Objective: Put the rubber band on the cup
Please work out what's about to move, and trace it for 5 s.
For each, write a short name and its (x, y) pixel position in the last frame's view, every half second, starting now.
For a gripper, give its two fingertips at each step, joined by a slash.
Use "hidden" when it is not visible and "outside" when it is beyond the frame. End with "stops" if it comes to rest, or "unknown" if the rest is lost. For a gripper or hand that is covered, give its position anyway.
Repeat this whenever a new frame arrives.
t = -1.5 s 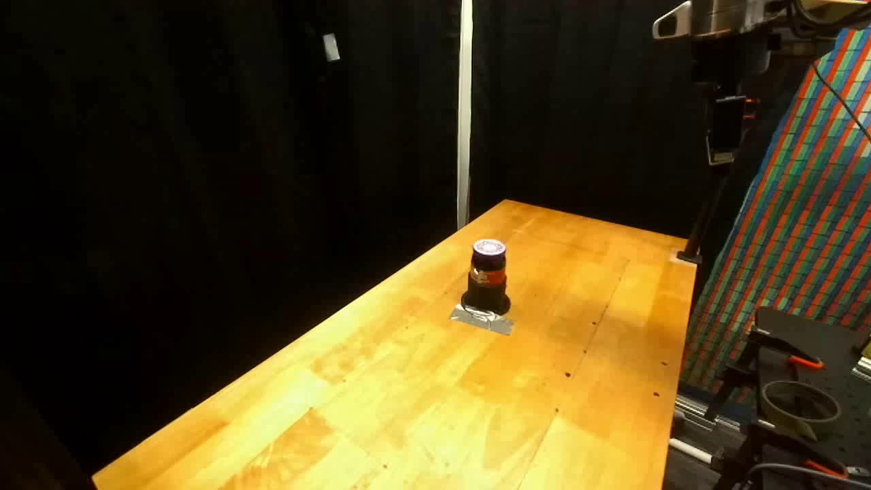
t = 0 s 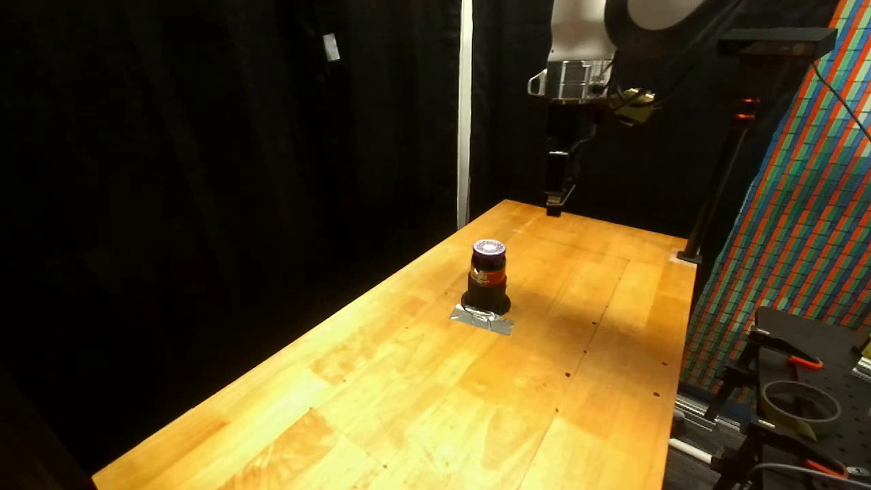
thin white rubber band: (555, 208) (502, 227) (480, 243) (479, 247) (480, 253) (488, 259) stops
gripper: (565, 198)/(554, 215) (511, 221)/(496, 236) (489, 237)/(473, 252) (489, 241)/(473, 255) (490, 247)/(474, 263) (501, 252)/(487, 270) (512, 257)/(498, 275) (500, 261)/(484, 280) (509, 259)/(494, 278) stops

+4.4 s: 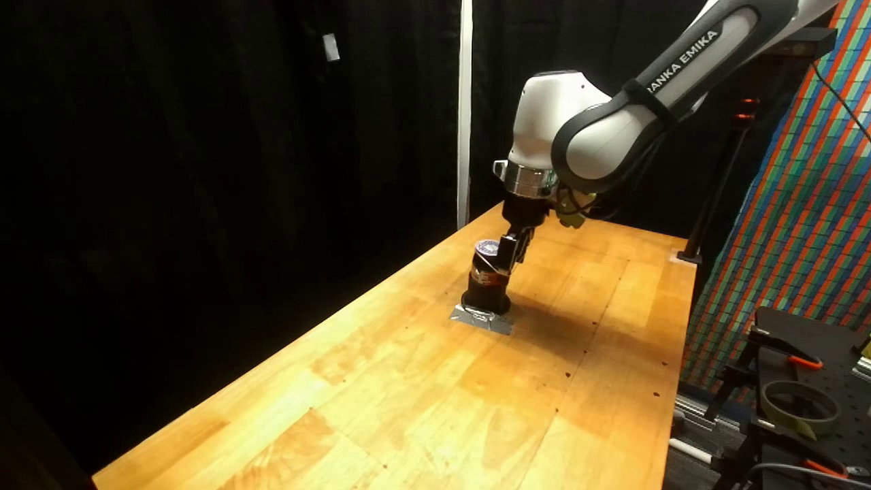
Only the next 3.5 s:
gripper: (517, 262)/(503, 283) (512, 262)/(498, 283) (515, 252)/(498, 275) (510, 268)/(501, 282) (510, 272)/(508, 273) (523, 270)/(521, 271) (537, 267)/(536, 268) (541, 270)/(538, 271)

